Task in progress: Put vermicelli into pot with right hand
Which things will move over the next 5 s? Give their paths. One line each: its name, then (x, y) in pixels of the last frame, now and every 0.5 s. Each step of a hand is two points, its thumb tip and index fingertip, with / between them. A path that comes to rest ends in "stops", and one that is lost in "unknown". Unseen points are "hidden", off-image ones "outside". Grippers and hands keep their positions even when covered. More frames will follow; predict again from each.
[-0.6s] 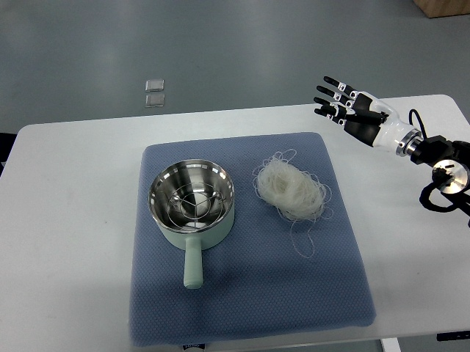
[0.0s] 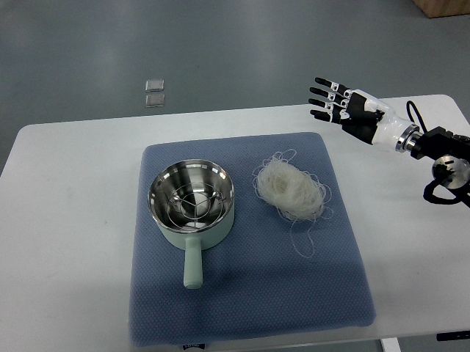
white vermicelli bundle: (291, 190) (291, 190) (291, 190) (291, 191) (292, 195) (289, 201) (266, 154) (200, 157) (179, 185) (190, 198) (193, 201)
five-fingered robot hand: (344, 121)/(316, 80) (329, 149)/(295, 107) (315, 176)/(274, 135) (303, 198)/(259, 161) (302, 199)/(267, 180) (292, 192)/(269, 184) (272, 143)/(246, 134) (207, 143)/(176, 135) (185, 173)/(149, 163) (195, 186)/(150, 158) (214, 158)/(173, 114)

